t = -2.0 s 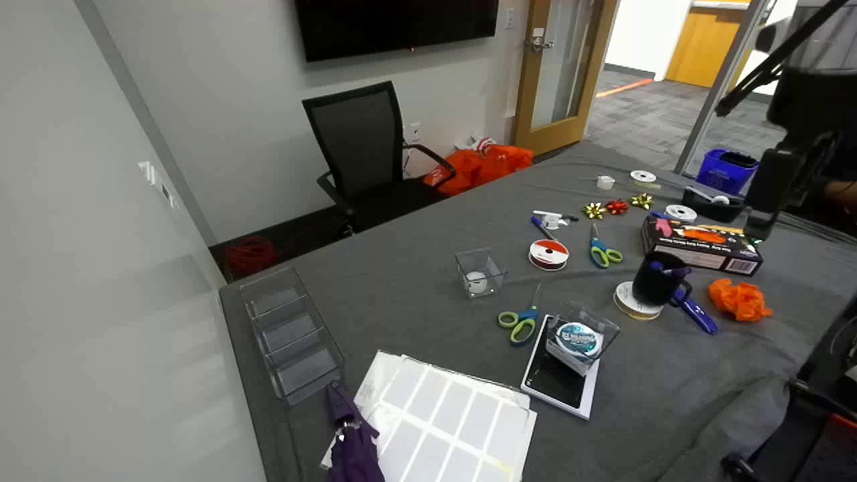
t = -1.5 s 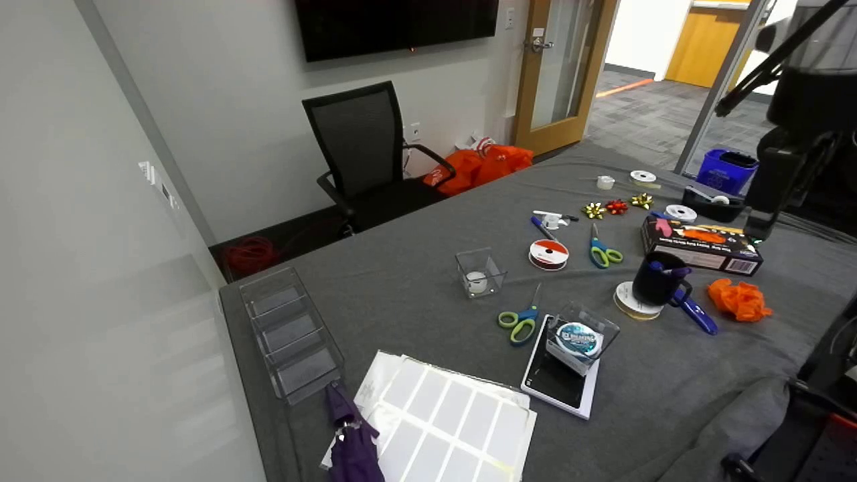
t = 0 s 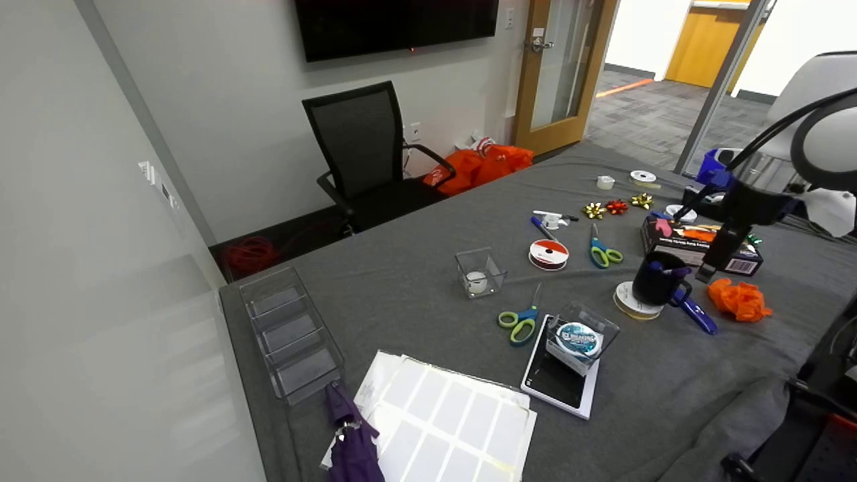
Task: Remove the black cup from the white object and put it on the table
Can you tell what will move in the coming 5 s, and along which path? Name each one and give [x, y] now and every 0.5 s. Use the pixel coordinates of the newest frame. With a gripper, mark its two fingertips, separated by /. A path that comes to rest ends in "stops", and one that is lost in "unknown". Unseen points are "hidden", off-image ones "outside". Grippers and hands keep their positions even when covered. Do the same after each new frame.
gripper: [715, 258]/[703, 277] [704, 260]/[687, 276] [701, 265]/[674, 276] [702, 263]/[673, 275] [702, 264]/[673, 277] [704, 264]/[676, 277] [704, 269]/[679, 284] [707, 283]/[685, 298] [702, 287]/[680, 299] [697, 284]/[672, 298] [682, 297]/[660, 310]

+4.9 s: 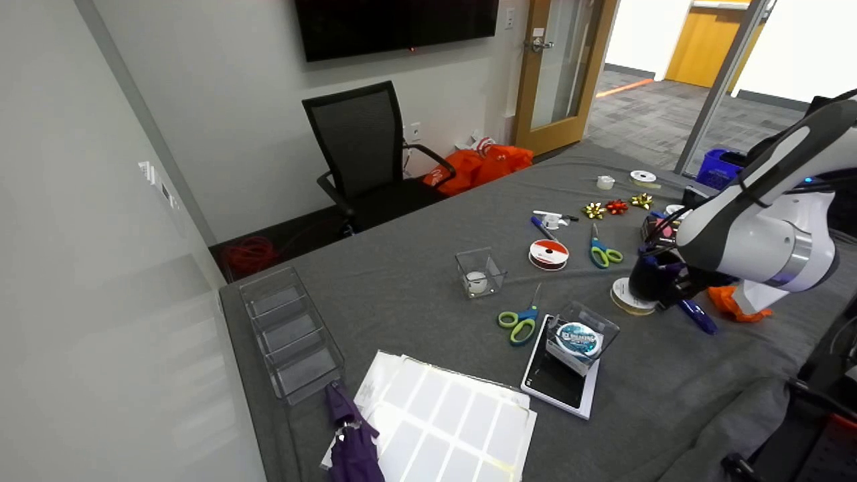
black cup with pens: [653, 276] [649, 272] [647, 272] [651, 282] [656, 292] [657, 306] [656, 323] stops
gripper: [686, 295]/[662, 309] [667, 302]/[656, 308] [665, 302]/[659, 305] [674, 306]/[668, 309] [685, 321]/[680, 325] [675, 344]/[670, 347] [682, 348]/[677, 355] [692, 334]/[679, 354] [704, 329]/[693, 353] [698, 322]/[687, 343] [703, 309]/[694, 331]

